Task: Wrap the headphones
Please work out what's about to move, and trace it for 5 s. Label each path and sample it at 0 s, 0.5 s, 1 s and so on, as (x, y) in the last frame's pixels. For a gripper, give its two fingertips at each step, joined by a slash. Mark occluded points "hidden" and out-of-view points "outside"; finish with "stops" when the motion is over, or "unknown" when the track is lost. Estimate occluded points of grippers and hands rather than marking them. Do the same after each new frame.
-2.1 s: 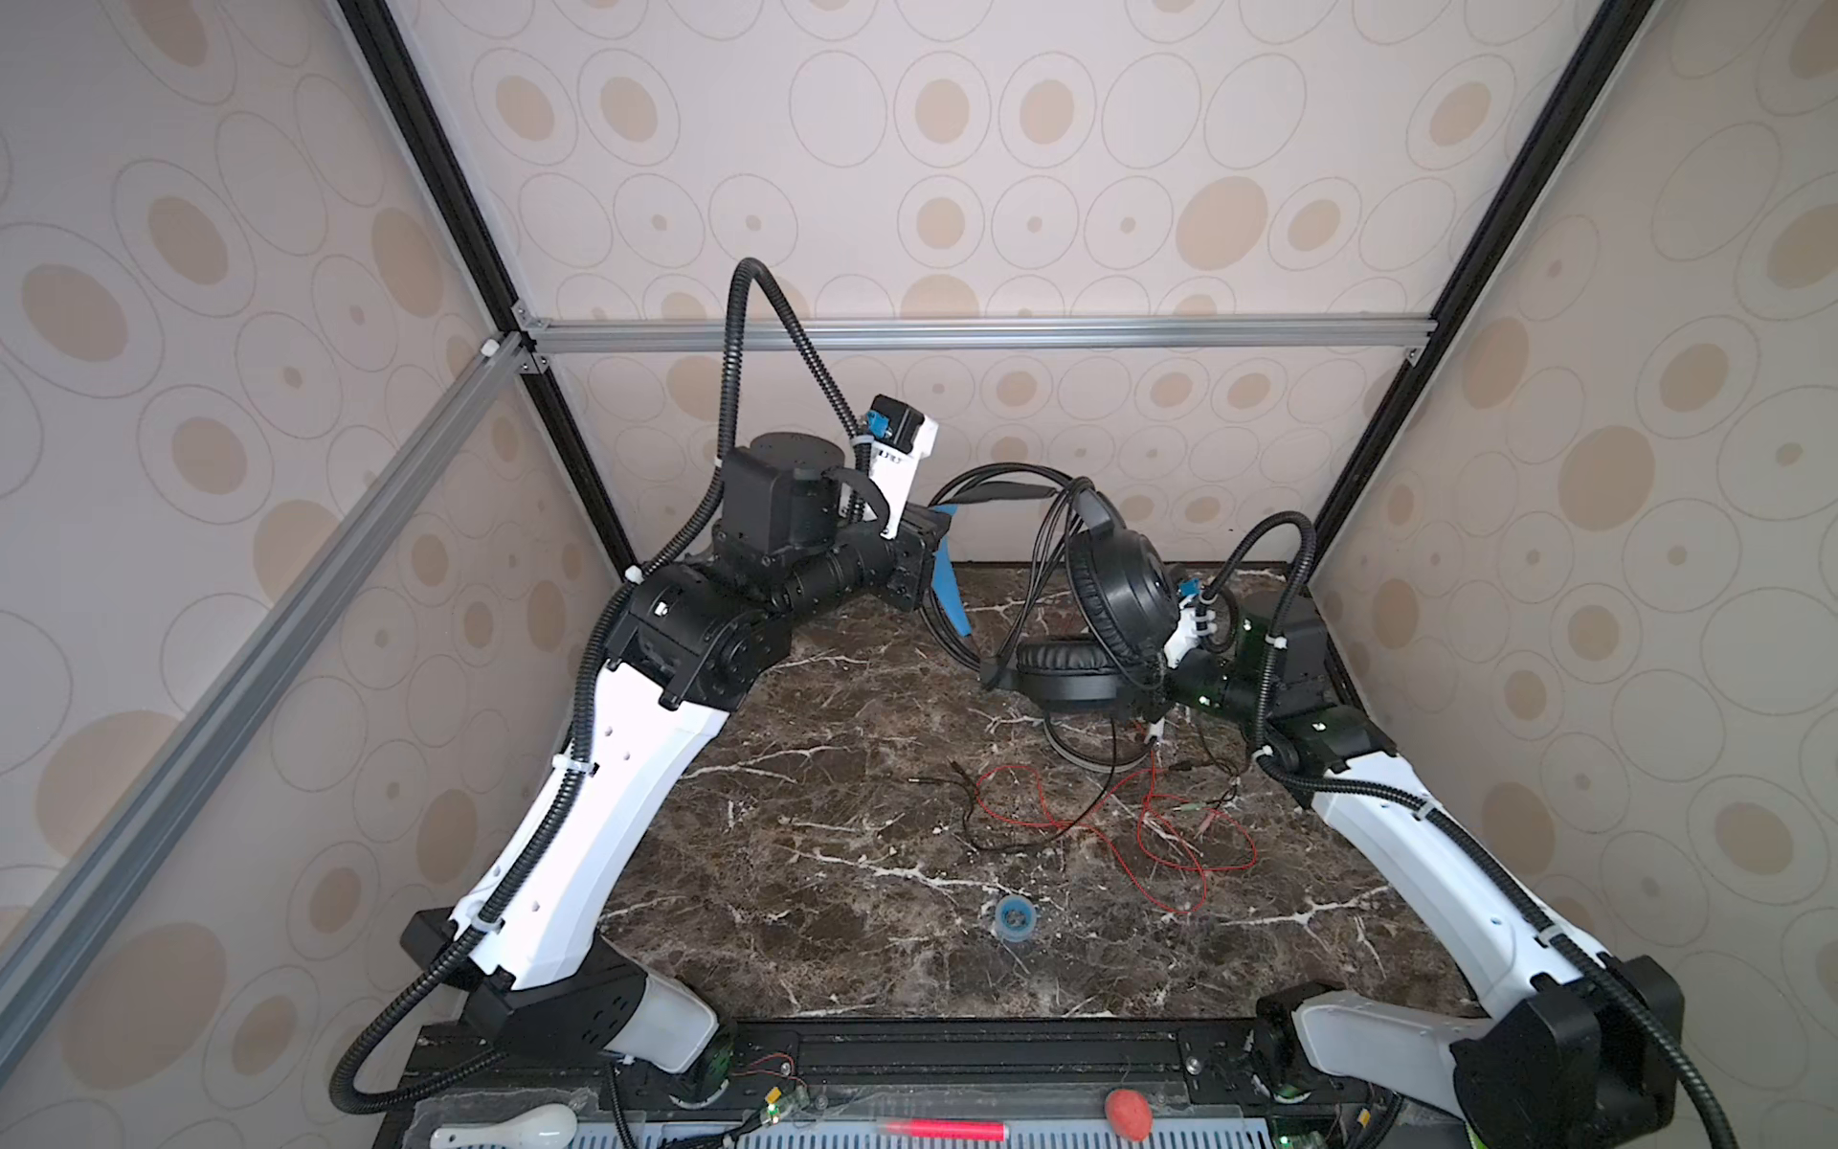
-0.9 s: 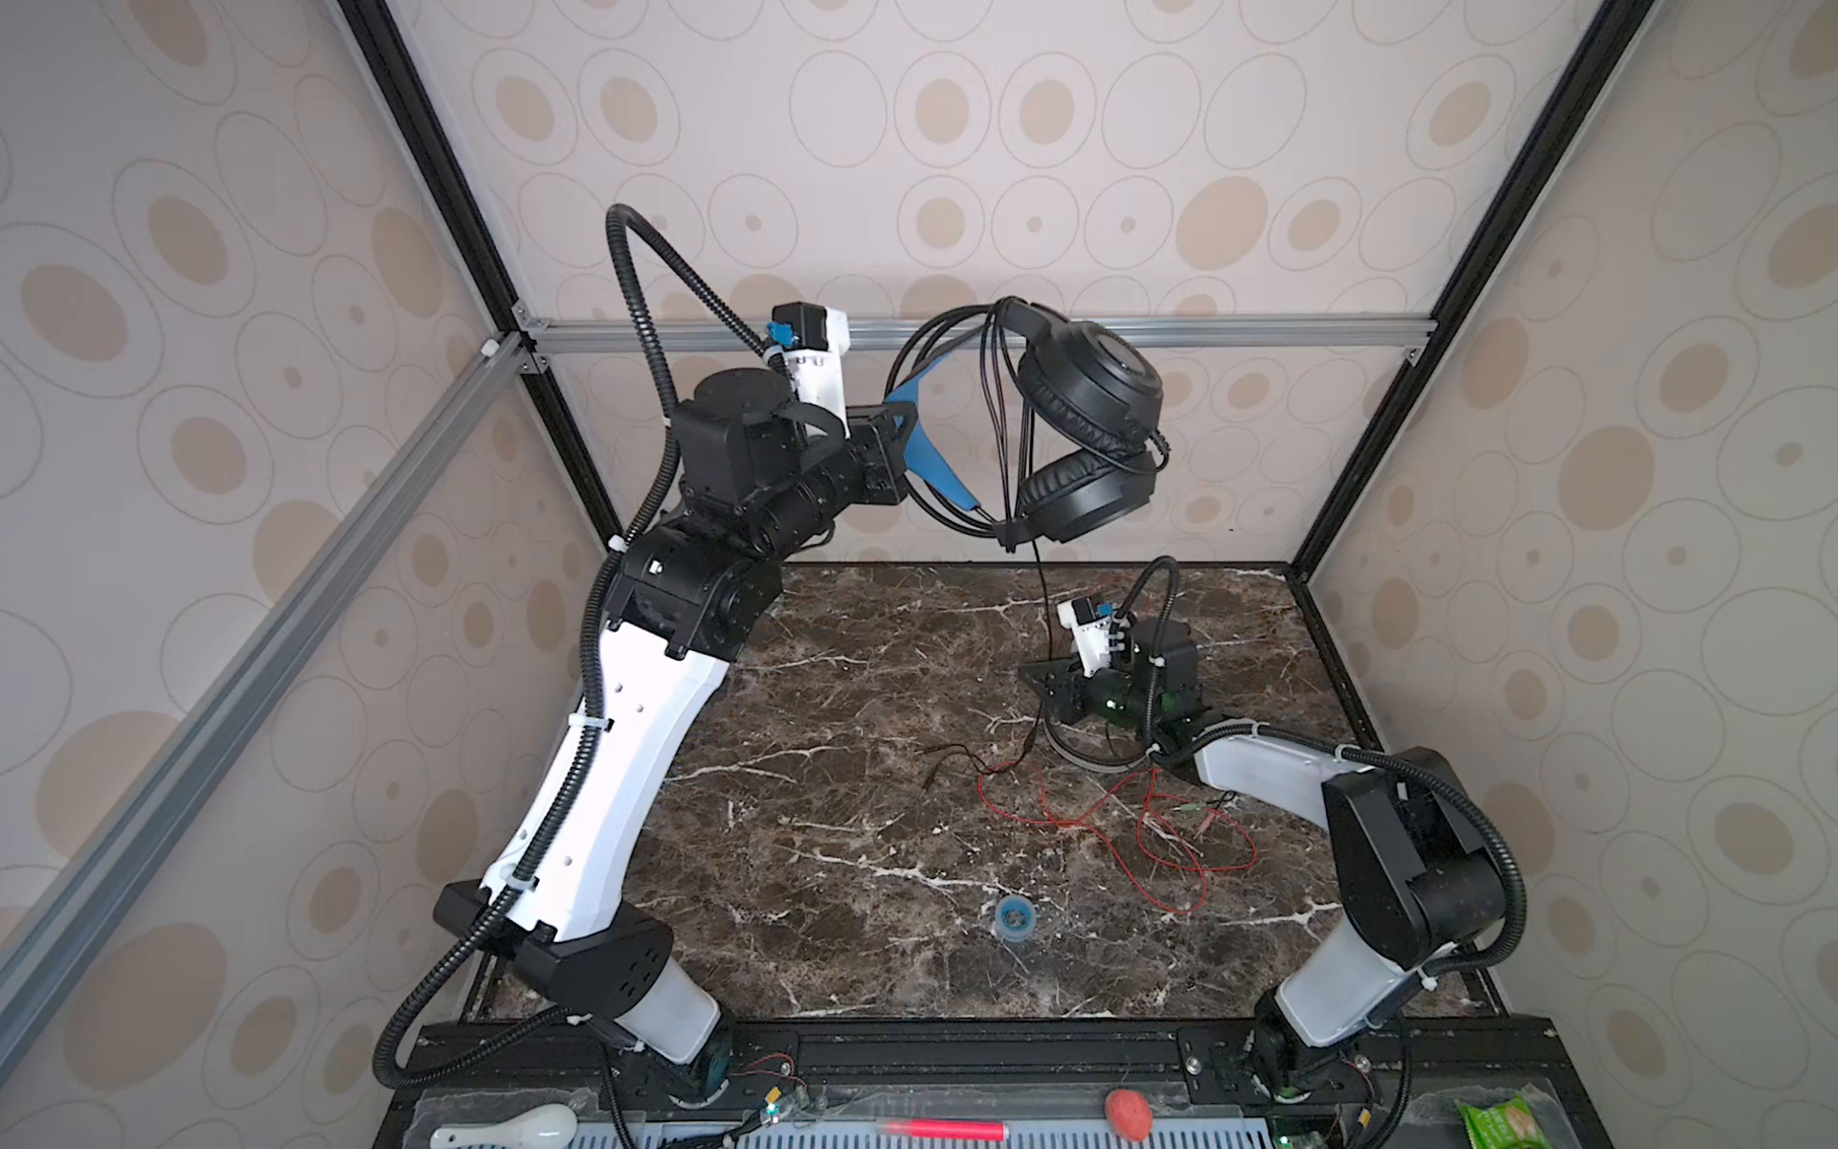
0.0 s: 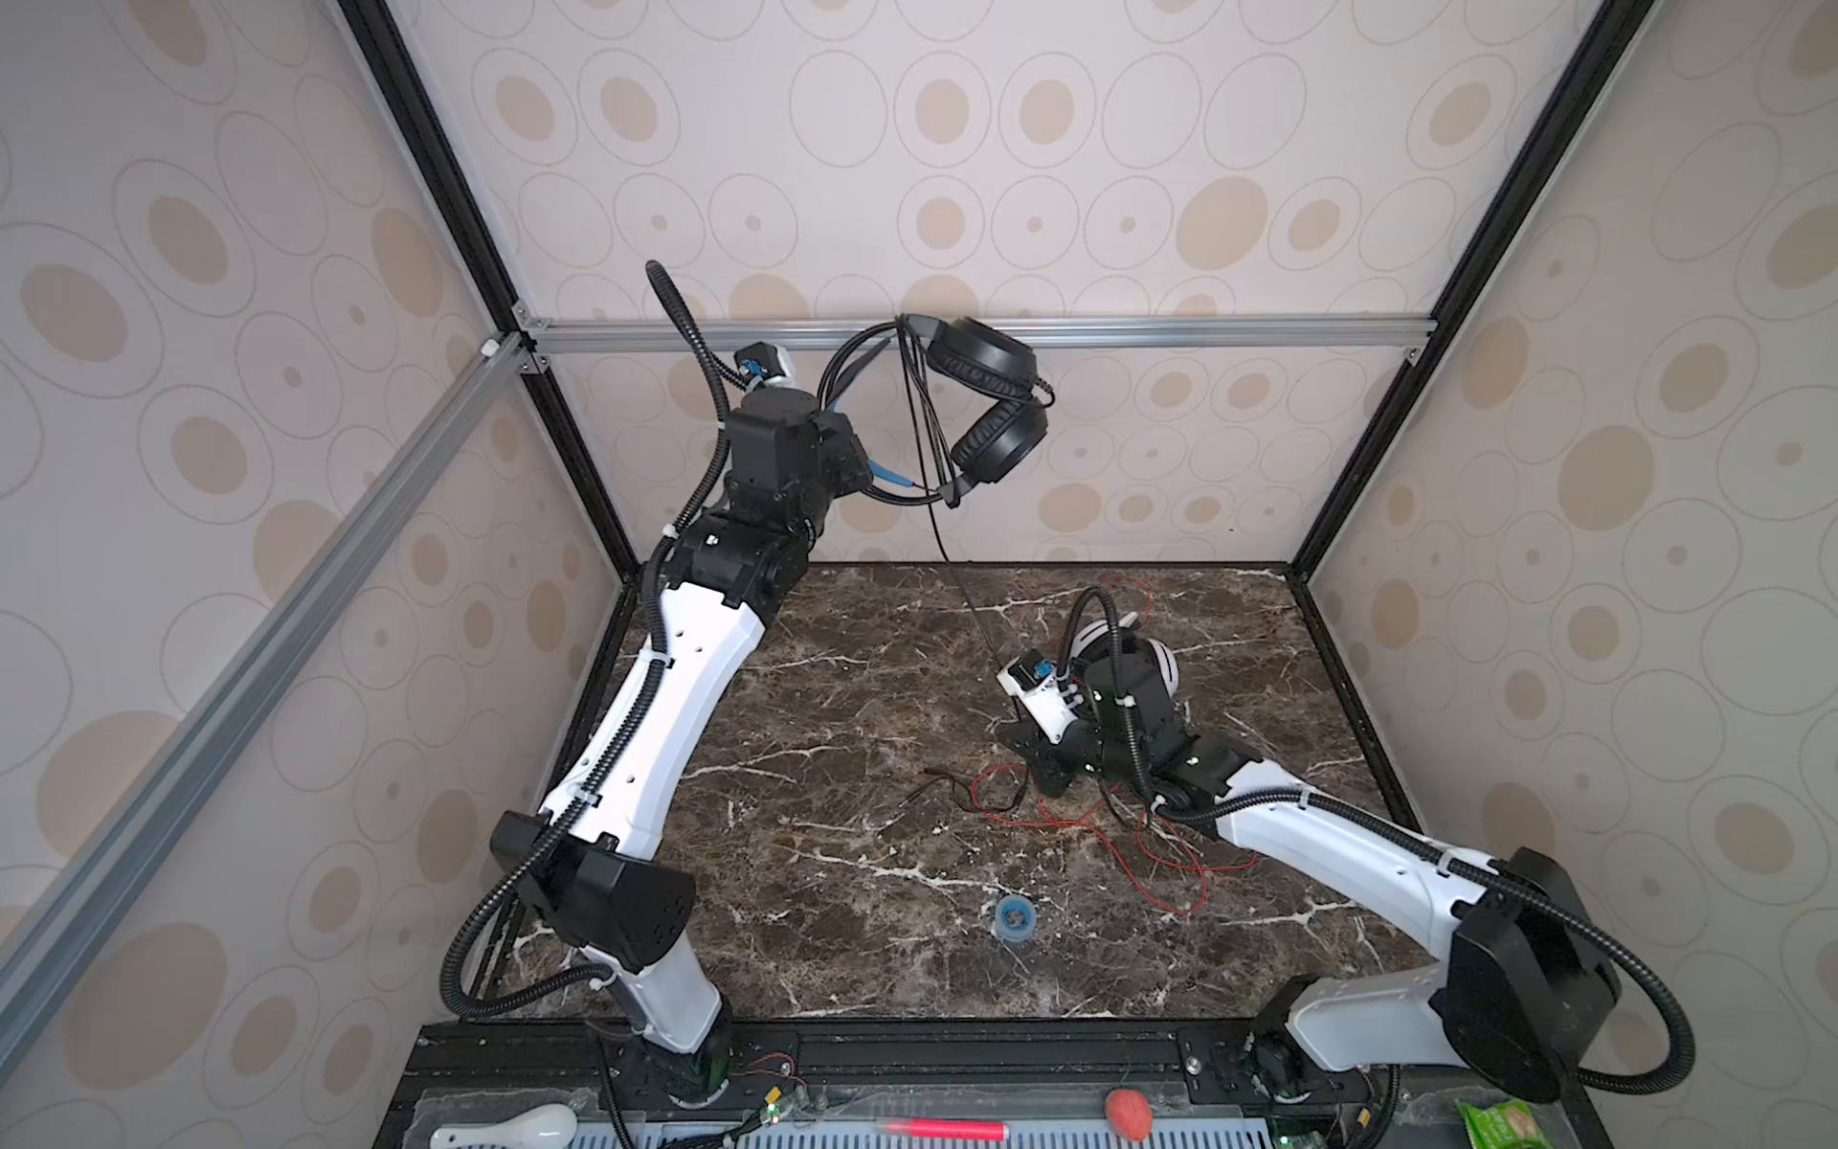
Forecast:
black and blue headphones: (939, 411) (917, 438) (909, 500) (936, 565) (963, 630) (990, 678) (1016, 654) (1037, 607) (1054, 569) stops
left gripper: (859, 445)/(864, 462) (846, 468)/(851, 485) (847, 512)/(851, 529) (869, 558)/(868, 574) (891, 604)/(884, 619) (913, 636)/(902, 651) (929, 613)/(919, 630) (935, 573)/(928, 590) (940, 534)/(934, 552) stops
right gripper: (1025, 758)/(1031, 764) (1019, 791)/(1025, 797) (1020, 783)/(1026, 788) (1035, 712)/(1041, 717) (1049, 641)/(1055, 647) (1062, 583)/(1067, 589) (1079, 580)/(1085, 585) (1108, 614)/(1112, 620) (1134, 665)/(1137, 673) (1126, 684)/(1129, 693) (1085, 695)/(1088, 703)

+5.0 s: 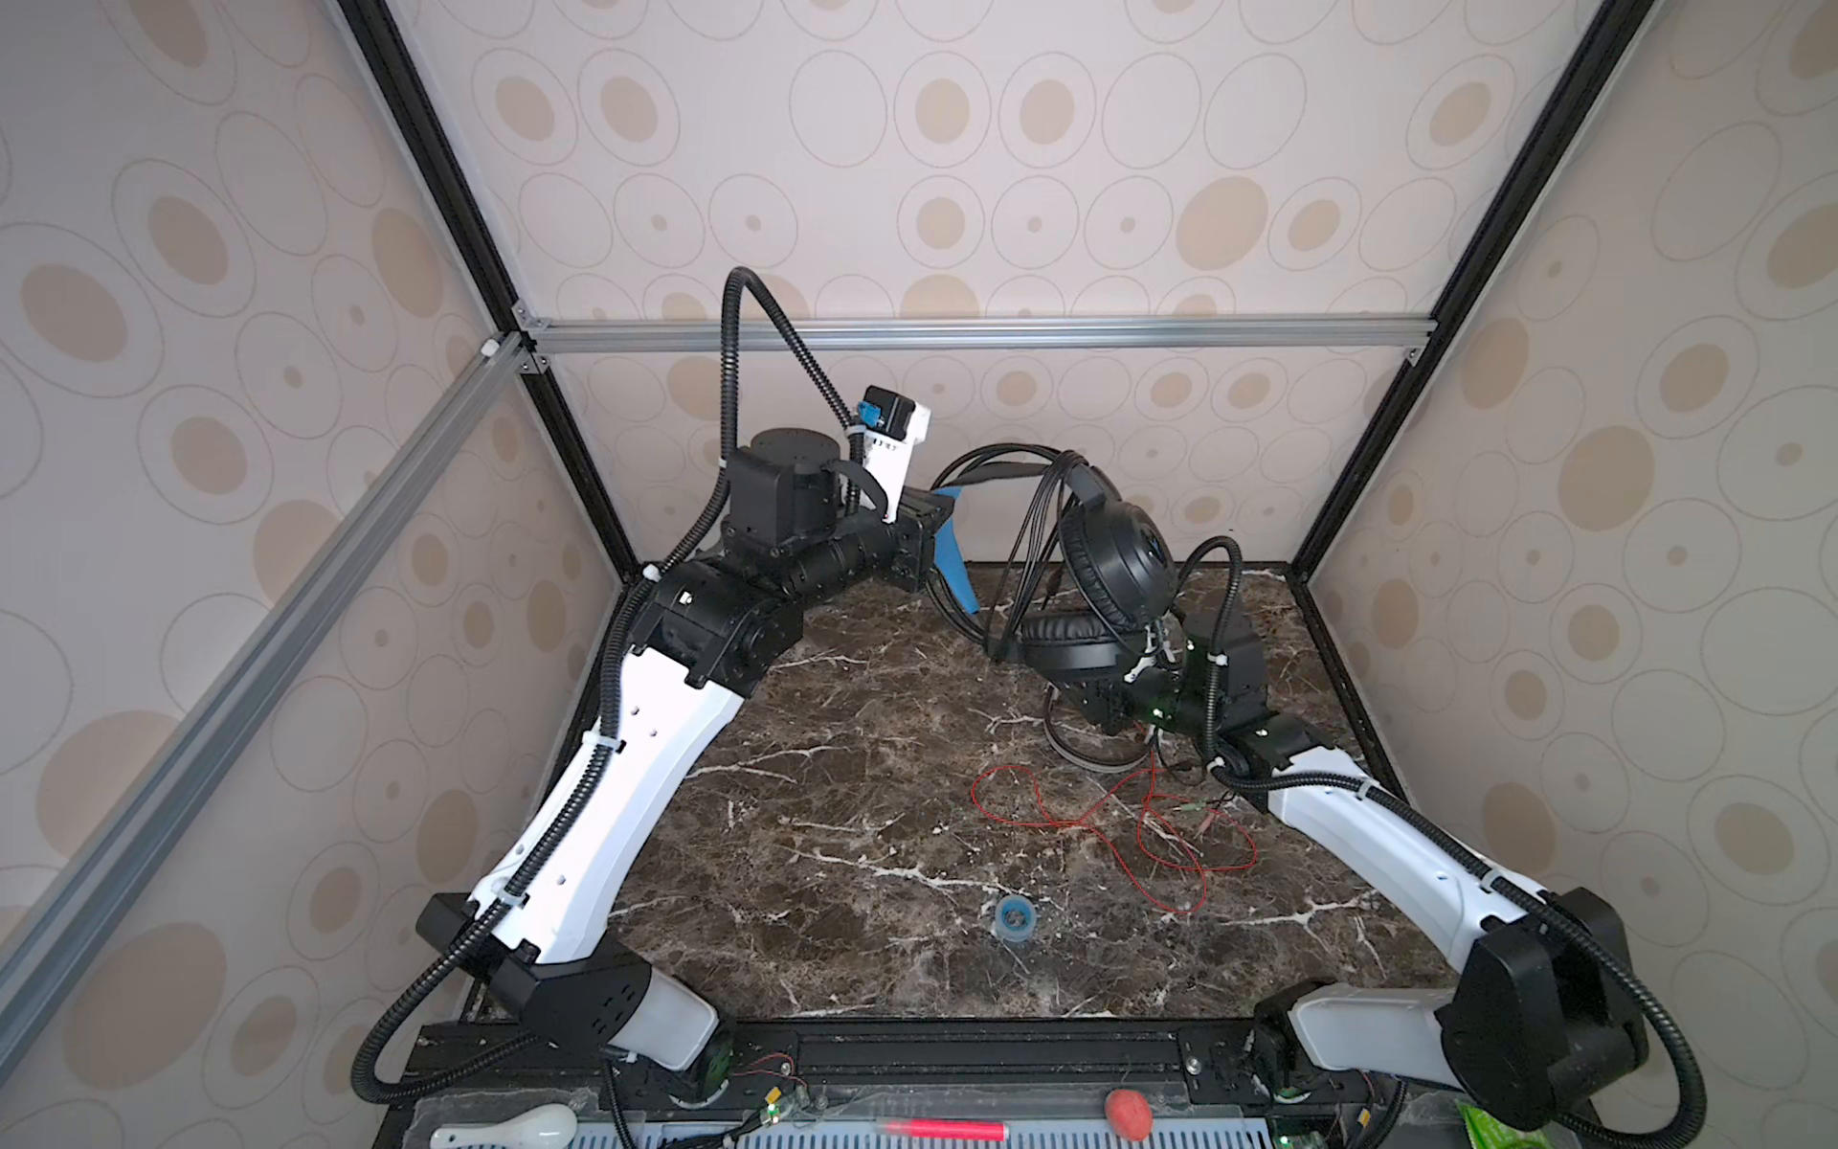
black and blue headphones: (1060, 563) (1060, 560) (1054, 506) (1037, 480) (1008, 491) (999, 531) (984, 543) (974, 549) (969, 585) (965, 618) (979, 623)
left gripper: (948, 531)/(942, 549) (948, 529)/(942, 546) (939, 500)/(936, 520) (933, 503)/(933, 523) (930, 520)/(930, 537) (925, 552)/(925, 569) (910, 564)/(910, 581) (903, 570)/(903, 587) (900, 604)/(897, 621) (896, 632)/(890, 649) (910, 629)/(905, 646)
right gripper: (1086, 695)/(1088, 704) (1071, 689)/(1074, 698) (1060, 681)/(1063, 689) (1051, 715)/(1057, 721) (1034, 744)/(1040, 750) (1014, 751)/(1020, 757) (998, 765)/(1004, 771) (997, 755)/(1002, 760) (986, 707)/(992, 713) (962, 666)/(968, 672) (971, 664)/(976, 669)

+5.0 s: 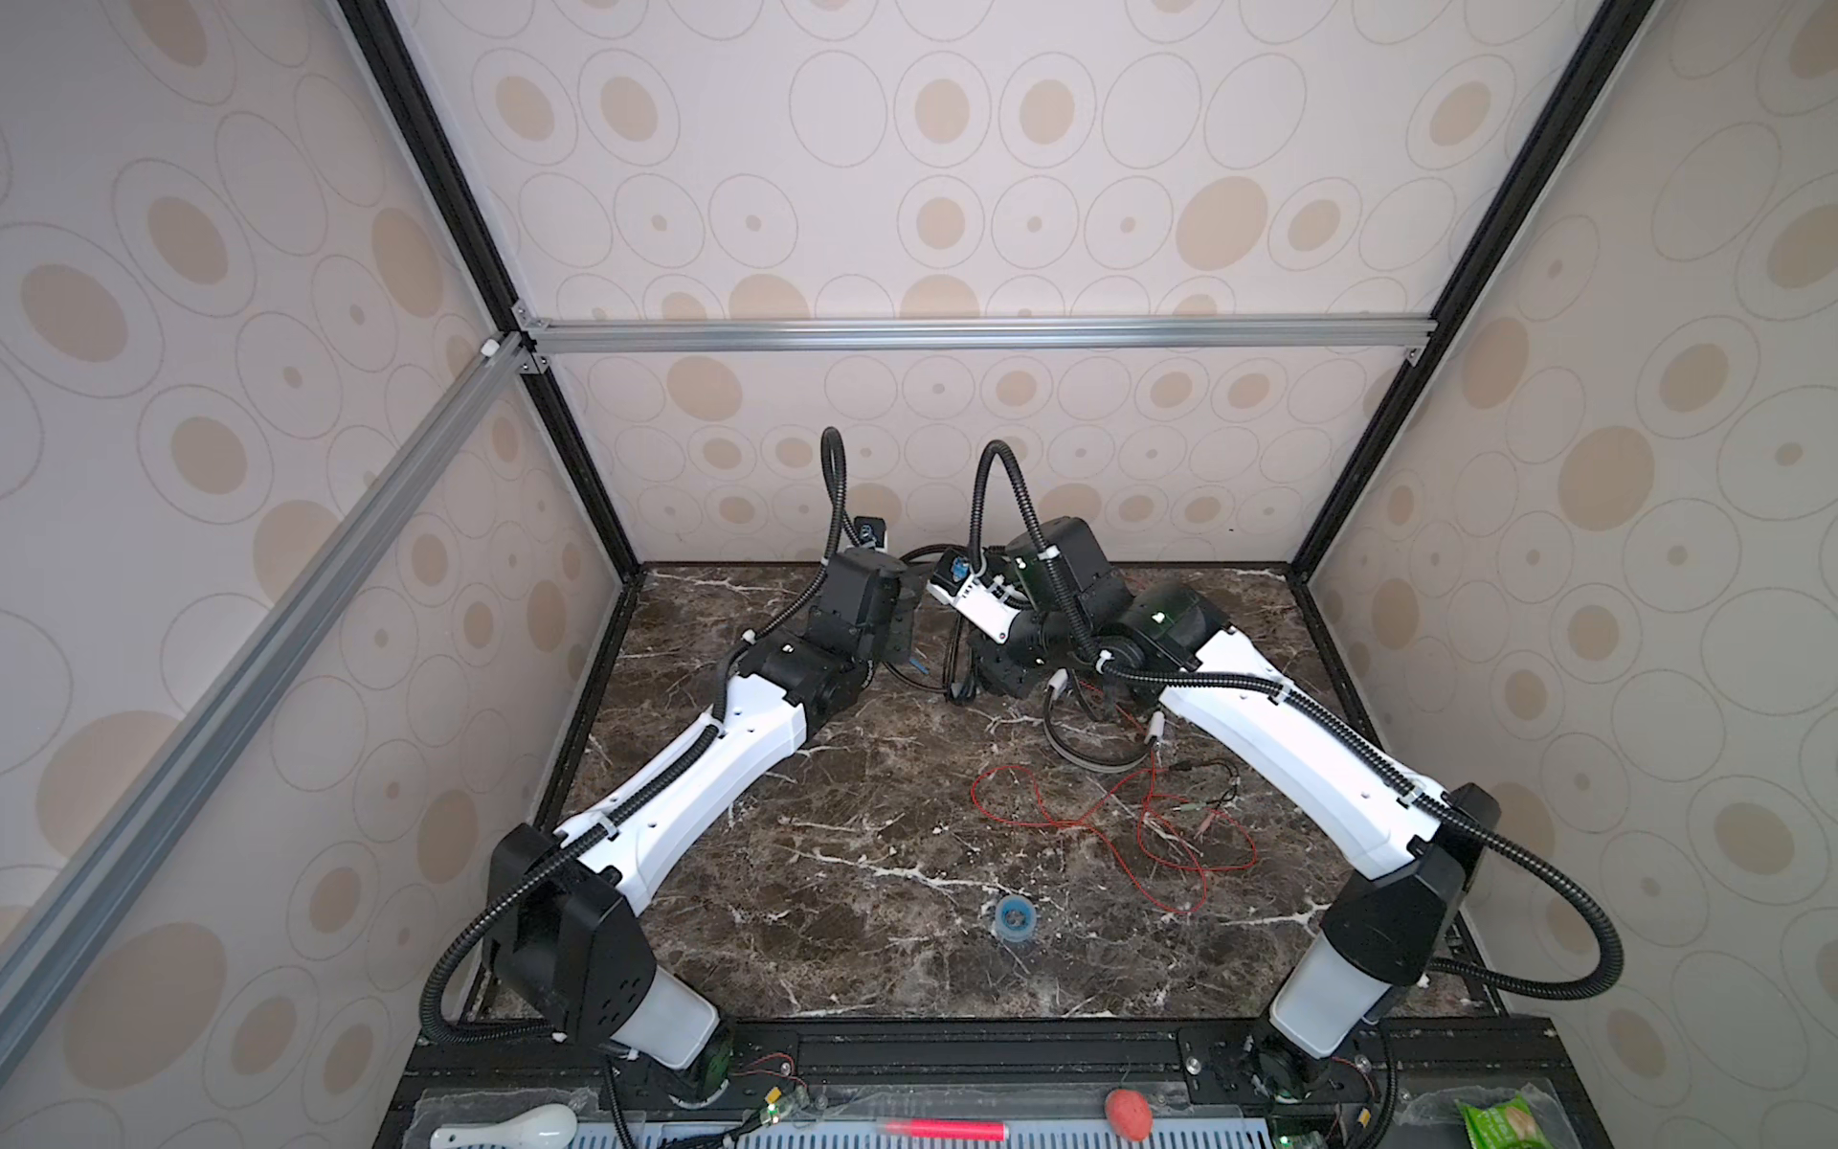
black and blue headphones: (979, 623) (997, 632) (1004, 635) (1019, 644) (1028, 660) (1028, 687) (1025, 705) (1018, 714) (1011, 721) (994, 704) (990, 683)
left gripper: (910, 629)/(905, 646) (930, 629)/(922, 646) (937, 631)/(928, 648) (947, 635)/(939, 652) (954, 643)/(944, 660) (954, 658)/(943, 673) (952, 667)/(940, 681) (946, 671)/(935, 686) (939, 675)/(928, 689) (922, 666)/(910, 681) (914, 654)/(904, 671)
right gripper: (971, 664)/(976, 669) (979, 675)/(985, 681) (991, 673)/(996, 679) (1016, 676)/(1022, 682) (1035, 673)/(1042, 679) (1047, 662)/(1055, 668) (1053, 660)/(1068, 667) (1058, 654)/(1081, 668) (1065, 643)/(1091, 666) (1074, 661)/(1103, 687) (1080, 708)/(1093, 740)

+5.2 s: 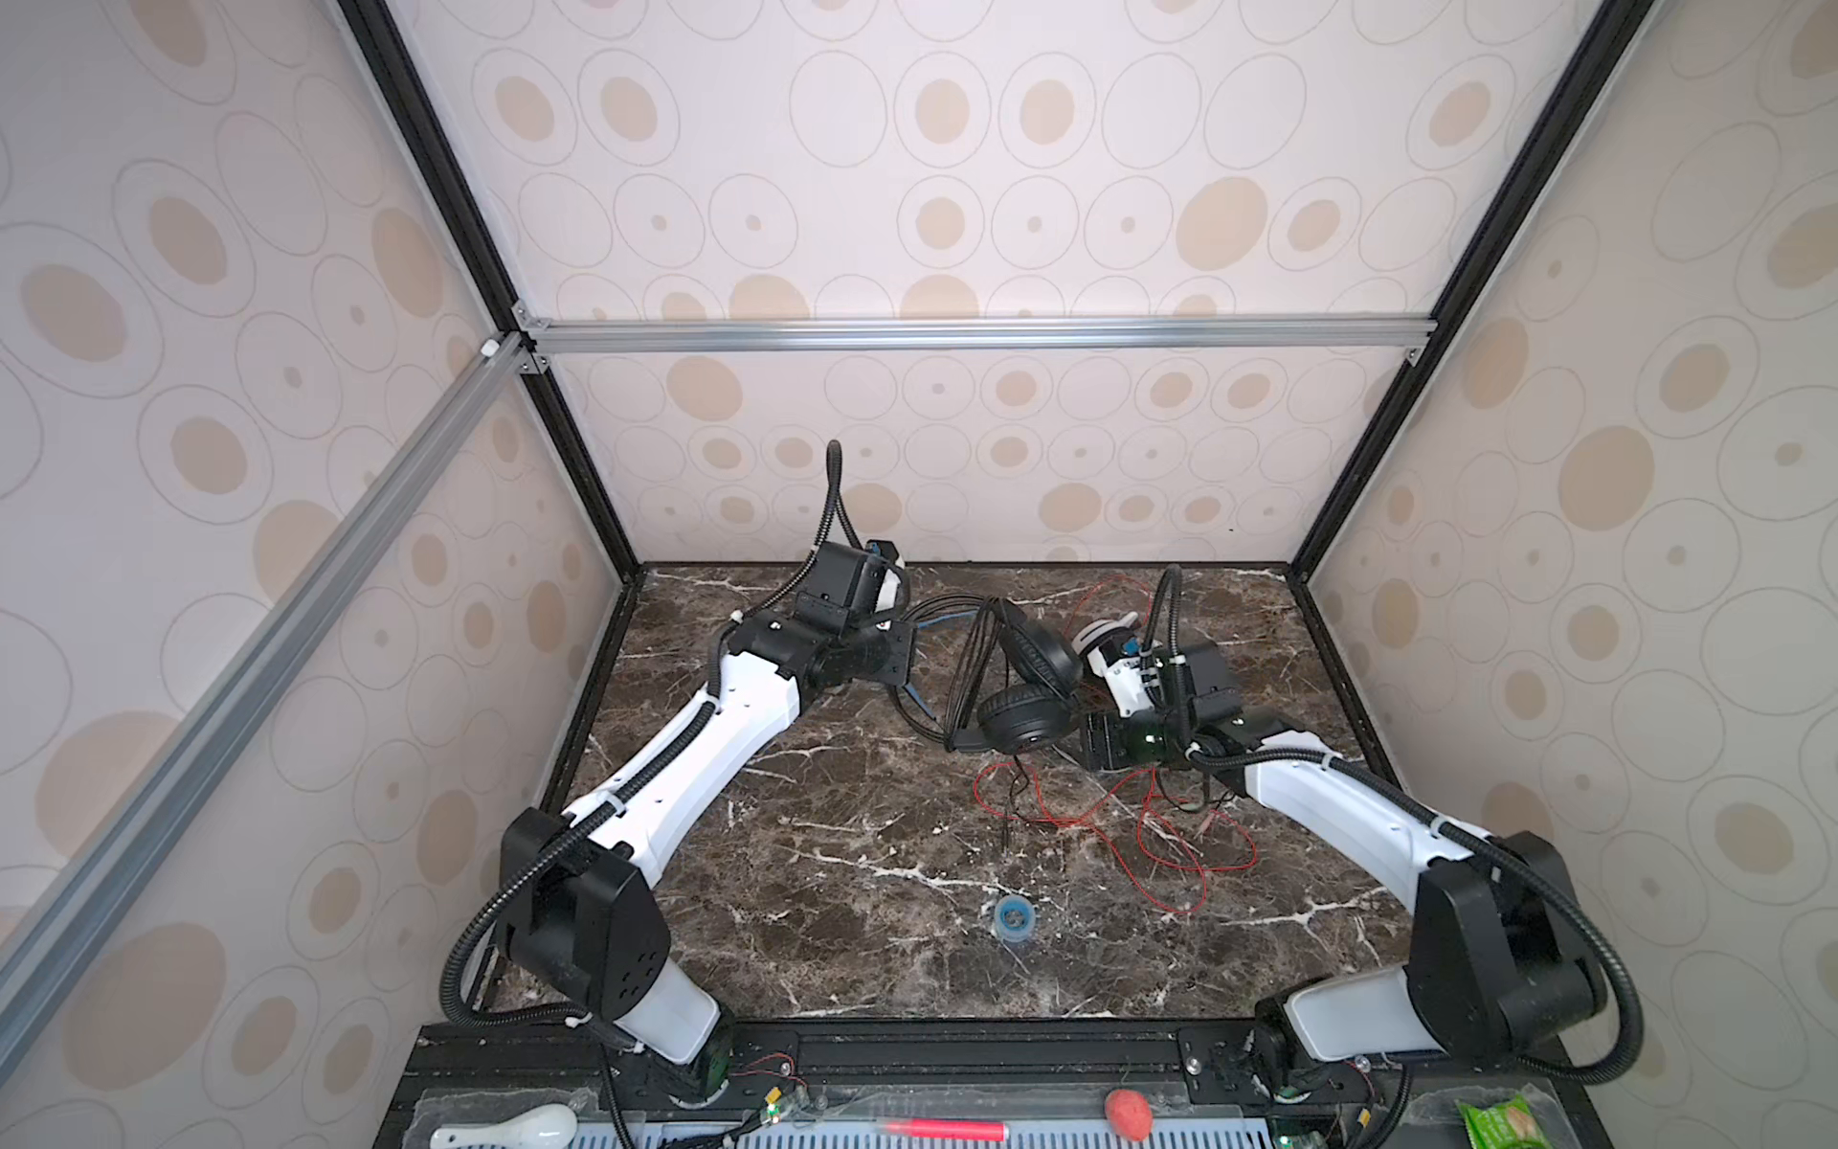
black and blue headphones: (988, 675) (975, 680) (968, 675) (956, 675) (945, 675) (948, 676) (956, 678) (950, 631) (946, 614) (942, 618) (942, 666)
left gripper: (910, 649)/(902, 666) (898, 657)/(892, 675) (890, 655)/(885, 672) (882, 656)/(876, 674) (873, 658)/(867, 675) (875, 658)/(869, 675) (879, 658)/(873, 675) (869, 631)/(869, 648) (866, 622)/(867, 639) (867, 623)/(867, 641) (882, 655)/(876, 672)
right gripper: (1083, 727)/(1088, 761) (1033, 738)/(1042, 772) (1002, 764)/(1014, 799) (998, 770)/(1010, 797) (994, 776)/(1005, 796) (1006, 793)/(1012, 801) (1022, 807)/(1028, 816) (1016, 811)/(1022, 820) (1000, 796)/(1006, 803) (976, 767)/(982, 773) (951, 721)/(956, 727)

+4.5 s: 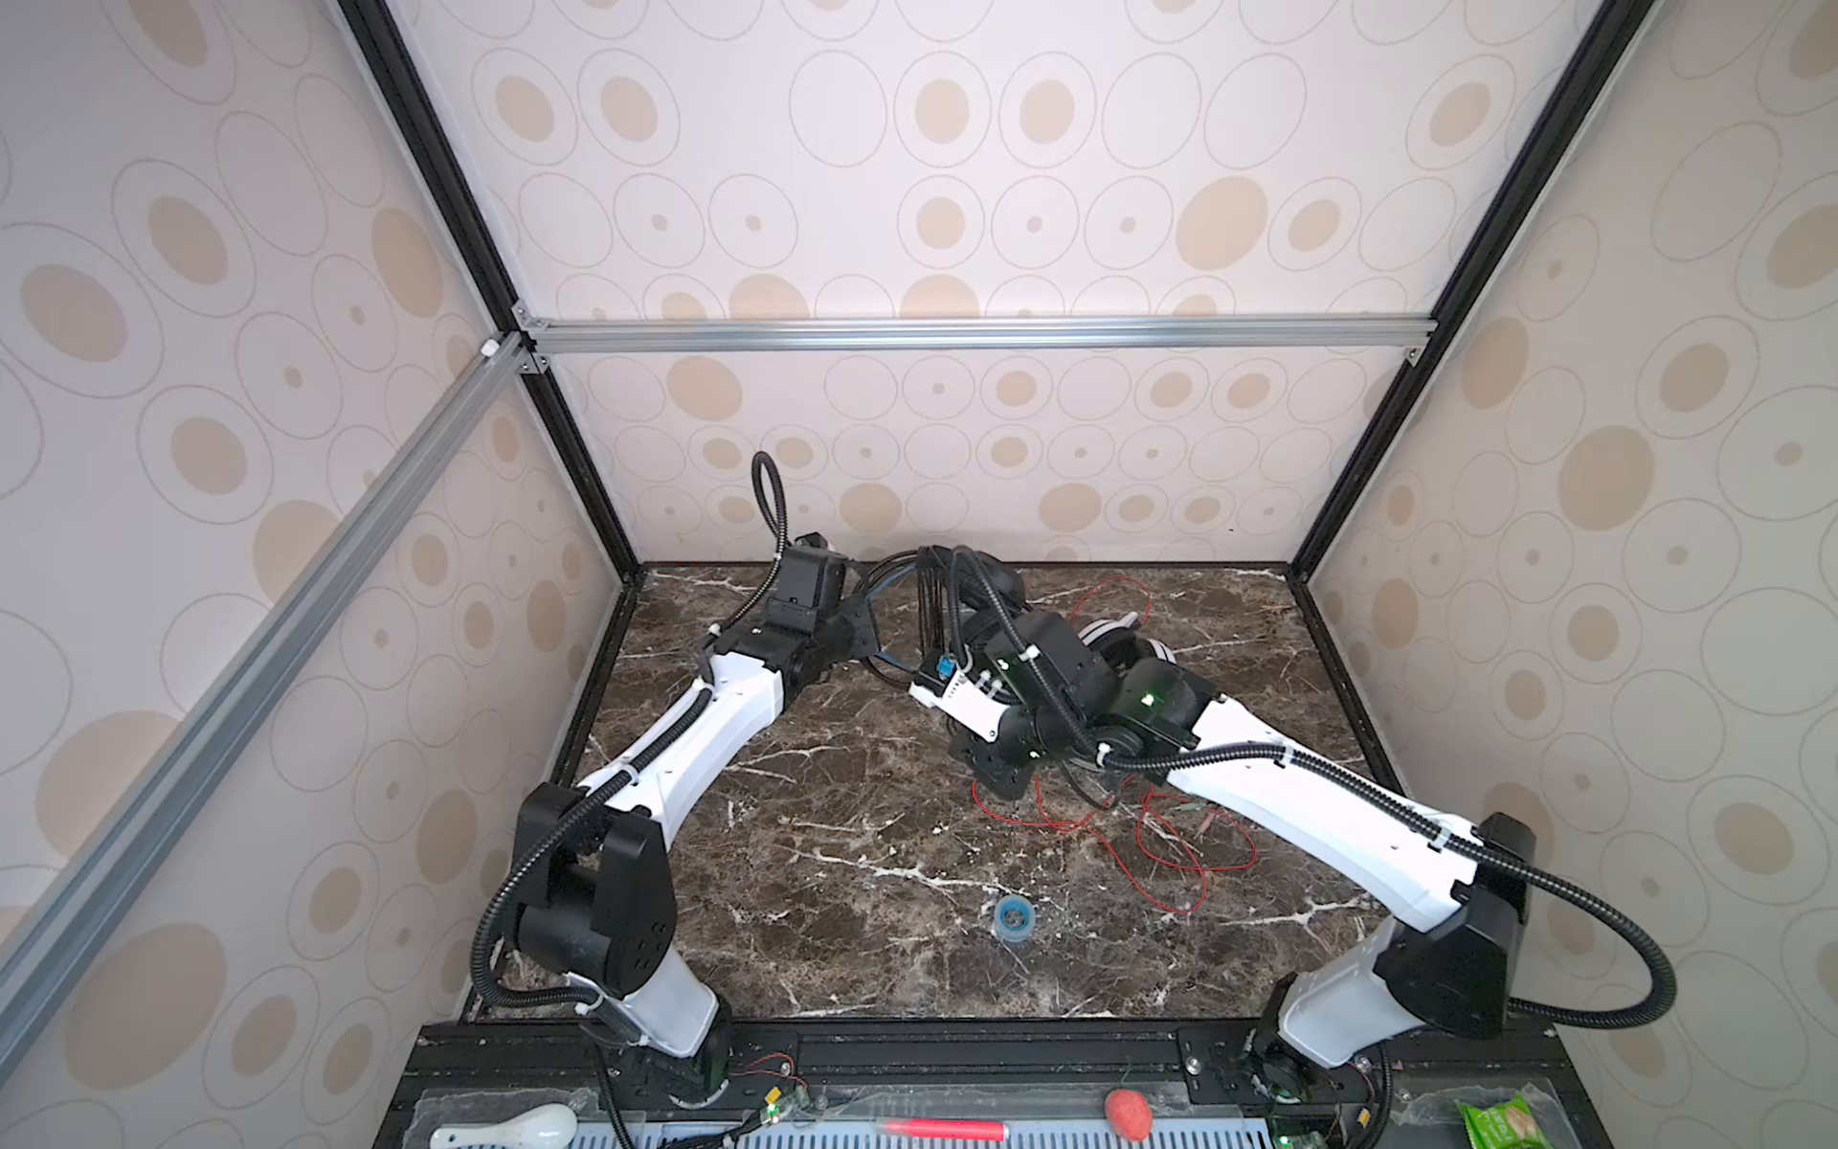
black and blue headphones: (942, 618) (942, 666) (951, 665) (978, 670) (987, 674) (995, 684) (1004, 693) (984, 688) stops
left gripper: (867, 623)/(867, 641) (882, 655)/(876, 672) (890, 653)/(883, 670) (912, 658)/(903, 675) (920, 659)/(912, 676) (926, 664)/(918, 681) (932, 668)/(924, 686) (913, 667)/(904, 684) stops
right gripper: (976, 767)/(982, 773) (951, 721)/(956, 727) (951, 707)/(957, 712) (954, 683)/(960, 688) (958, 680)/(963, 686) (965, 692)/(971, 698) (972, 704)/(978, 710) (971, 707)/(977, 712) (966, 697)/(974, 705) (961, 695)/(979, 713) (959, 698)/(985, 724)

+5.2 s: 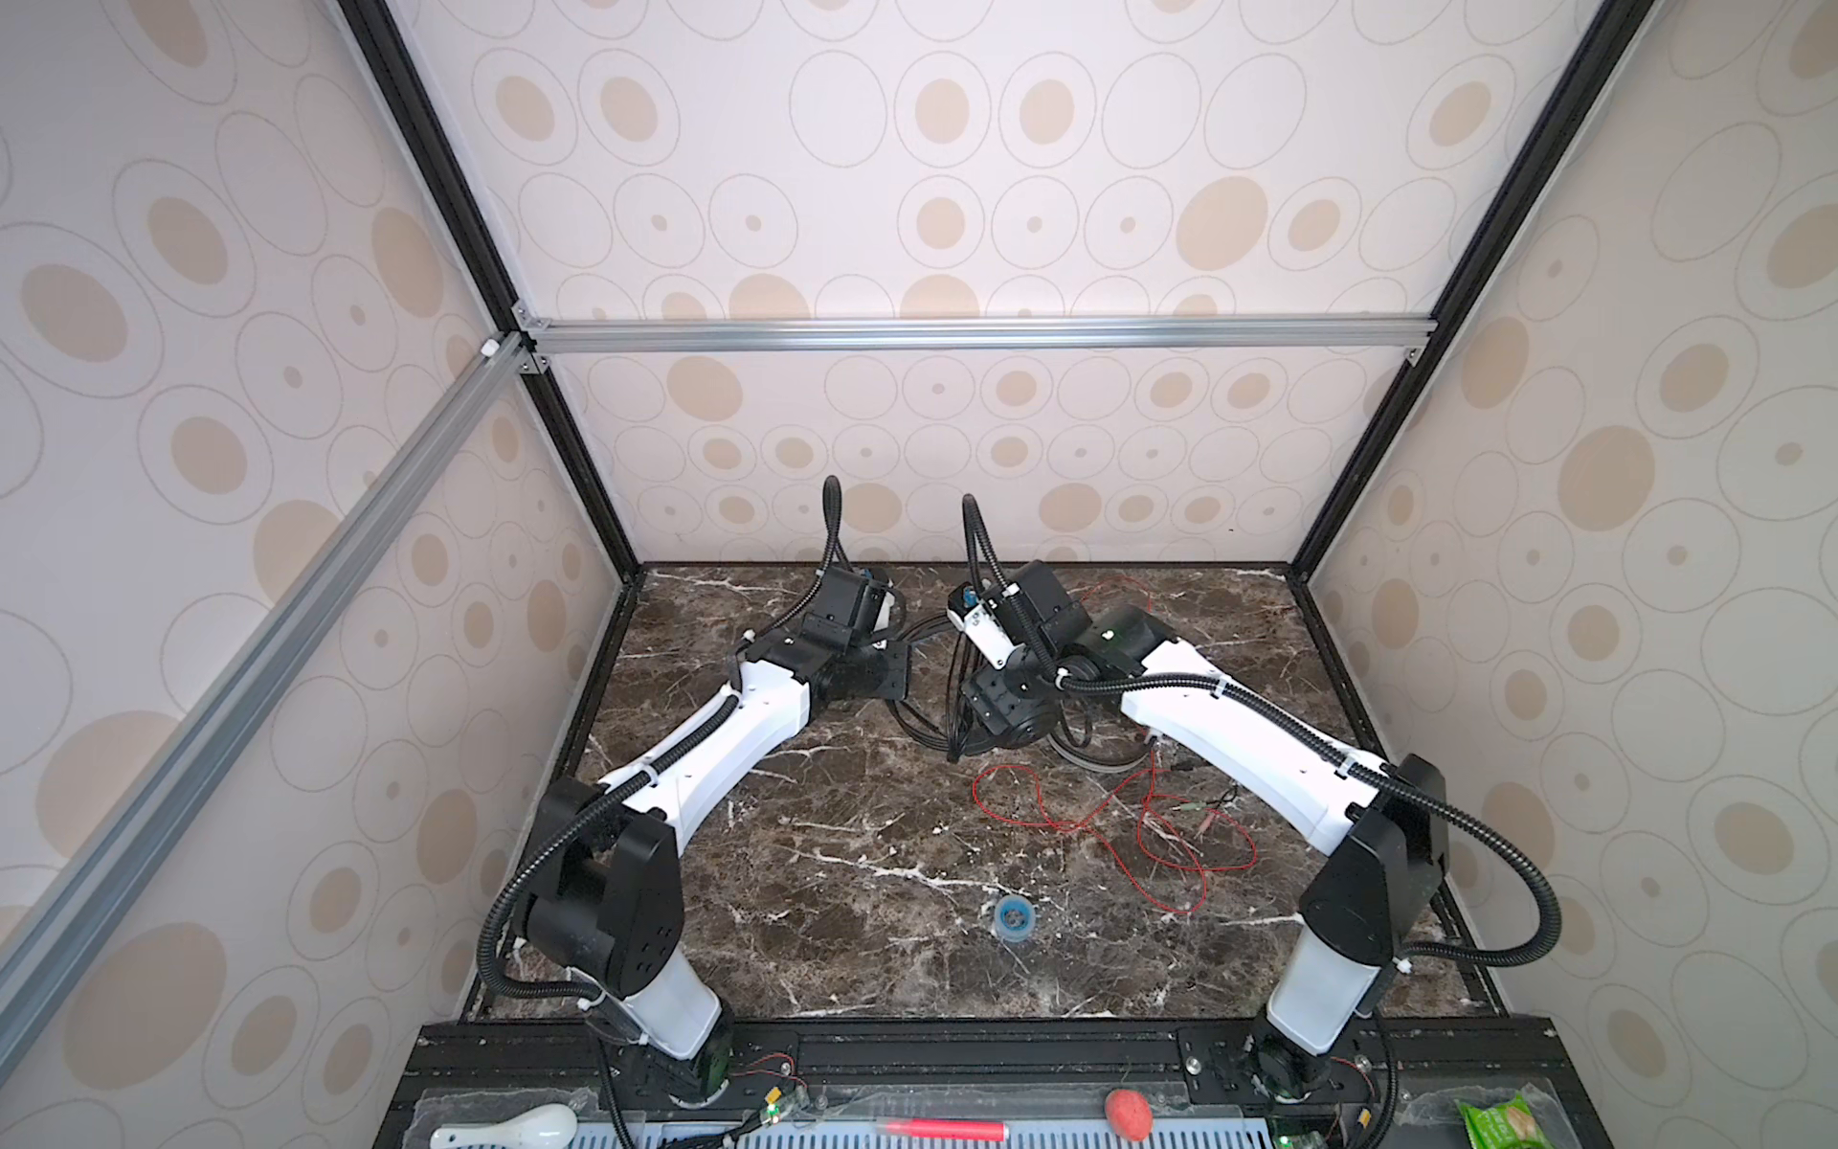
black and blue headphones: (976, 684) (971, 684) (956, 679) (921, 676) (886, 659) stops
white headphones with red cable: (1108, 692) (1108, 692) (1108, 692) (1108, 692) (1108, 692) (1108, 692) (1108, 692) (1108, 692) (1109, 692) (1113, 696) (1131, 744)
left gripper: (908, 666)/(899, 684) (902, 666)/(894, 684) (889, 661)/(883, 679) (859, 657)/(853, 674) (828, 637)/(825, 654) (834, 624)/(826, 654) (833, 601)/(825, 638) (1011, 670)/(998, 707) (1086, 724)/(1071, 761) (1085, 727)/(1070, 755) (1074, 735)/(1060, 747)
right gripper: (959, 701)/(988, 730) (954, 701)/(985, 732) (954, 701)/(985, 732) (959, 664)/(989, 697) (980, 638)/(1009, 675) (1000, 640)/(1026, 678) (1030, 633)/(1048, 675) (1098, 651)/(1111, 696) (1147, 672)/(1155, 721) stops

